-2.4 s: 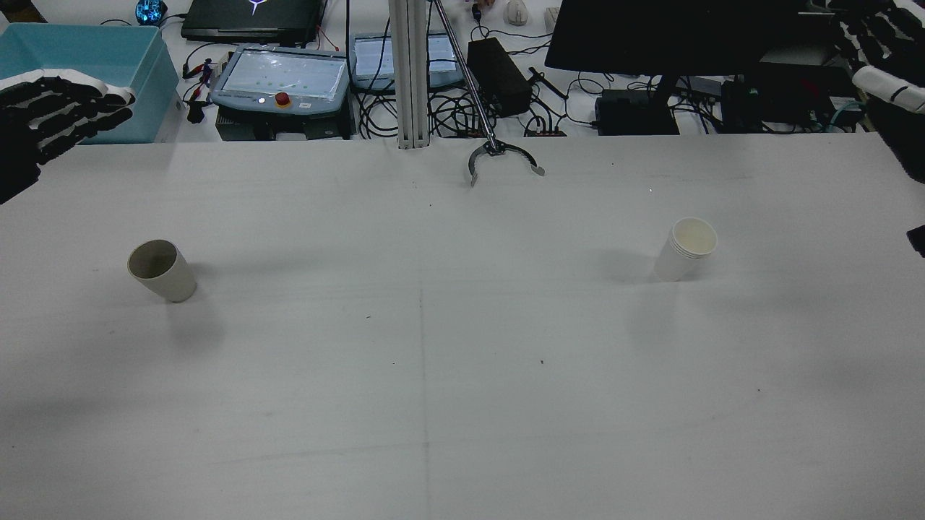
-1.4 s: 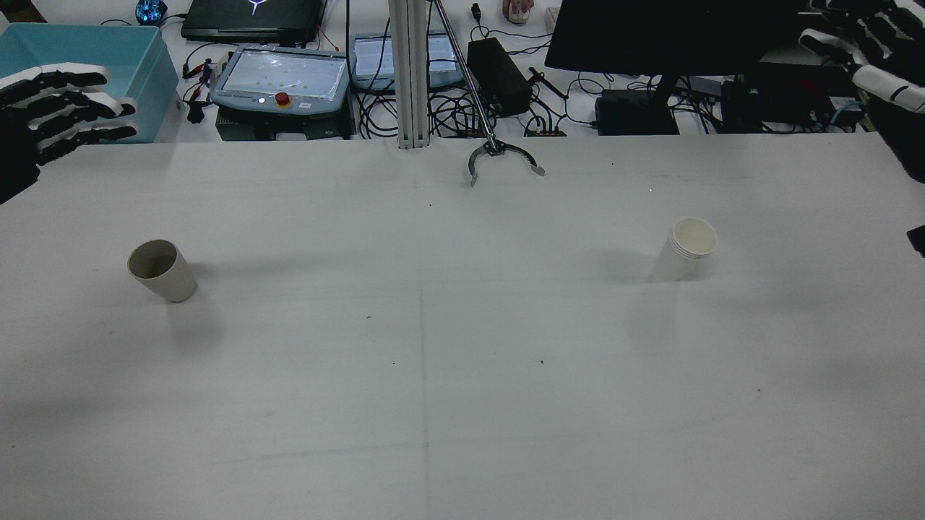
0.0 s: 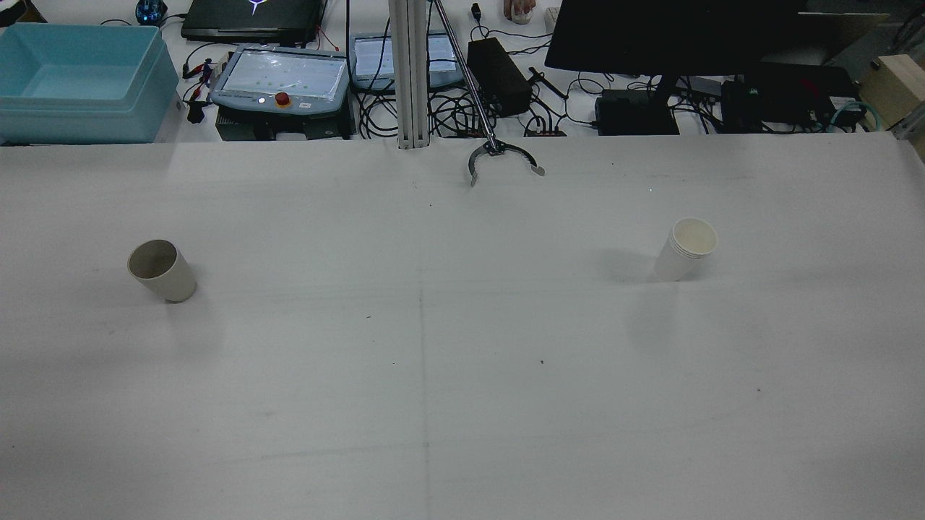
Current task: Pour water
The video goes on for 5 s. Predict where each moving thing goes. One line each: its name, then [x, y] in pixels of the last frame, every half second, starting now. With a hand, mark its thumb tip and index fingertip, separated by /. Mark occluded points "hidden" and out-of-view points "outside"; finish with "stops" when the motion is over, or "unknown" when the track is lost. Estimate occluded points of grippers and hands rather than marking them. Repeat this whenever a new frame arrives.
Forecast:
left robot hand: outside outside outside [0, 260]/[14, 142] [7, 295]/[23, 167] [32, 317]/[52, 192] [60, 320]/[82, 201] [96, 323]/[117, 207] [126, 325]/[147, 211] [145, 323]/[167, 210] [160, 322]/[182, 209]

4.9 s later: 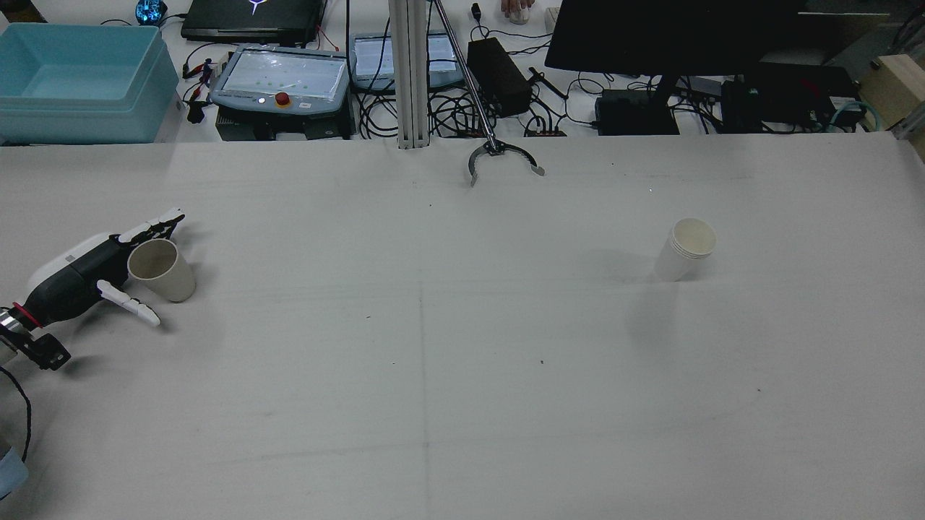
beige paper cup: [162, 270] [162, 270] [162, 270] [165, 269] [165, 268] [165, 267] [162, 270] [157, 269] [152, 265] [146, 259] [128, 252]
left robot hand: [159, 322]/[181, 209] [162, 320]/[185, 206] [166, 318]/[189, 205] [175, 311]/[196, 202] [178, 309]/[193, 225] [179, 306]/[189, 246] [172, 294]/[187, 249] [173, 281]/[183, 249] [170, 277]/[180, 243] [165, 272]/[176, 237] [146, 264]/[158, 230]

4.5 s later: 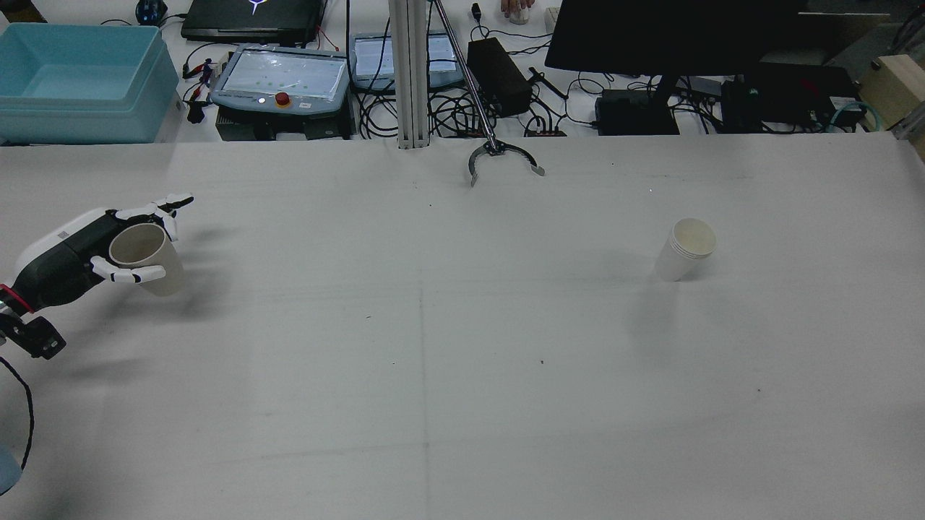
beige paper cup: [146, 259] [127, 252] [111, 247] [109, 251] [107, 254] [106, 256] stops
left robot hand: [165, 272]/[176, 237] [145, 264]/[158, 230] [128, 257]/[141, 224] [126, 259]/[139, 227] [126, 261]/[138, 232] [124, 264]/[136, 234] [123, 265]/[135, 235] stops
right robot hand: outside outside [760, 181]/[775, 108] [719, 214]/[732, 151] [687, 232]/[700, 171] [677, 242]/[693, 177] [674, 256]/[695, 181] [673, 263]/[696, 188] [672, 267]/[694, 195] [666, 266]/[683, 203] [670, 255]/[676, 224]

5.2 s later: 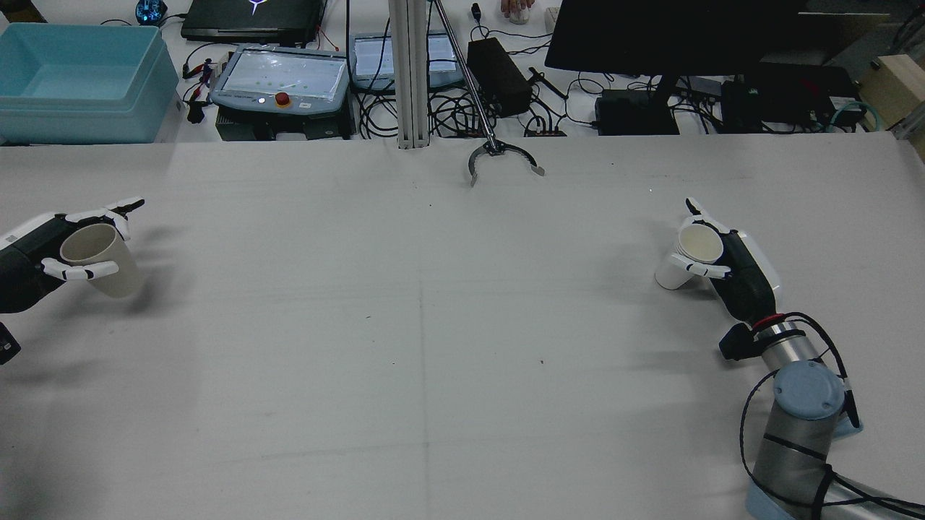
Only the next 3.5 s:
beige paper cup: [100, 259] [101, 257] [140, 241] [215, 218] [329, 218] [425, 280] [445, 310] [464, 338]
white paper cup: [689, 256] [696, 244] [699, 234] [698, 225] [692, 217] [676, 205] [624, 205] [575, 205]
left robot hand: [117, 267]/[127, 237] [119, 265]/[130, 236] [158, 248]/[170, 220] [231, 230]/[246, 199] [346, 241]/[363, 203] [438, 318]/[459, 278] [456, 347]/[479, 306] [473, 376]/[497, 332]
right robot hand: [671, 257]/[681, 227] [678, 245]/[684, 216] [681, 233]/[685, 209] [679, 224]/[684, 203] [671, 216]/[679, 191] [653, 210]/[664, 177] [596, 225]/[606, 172] [542, 238]/[551, 168]

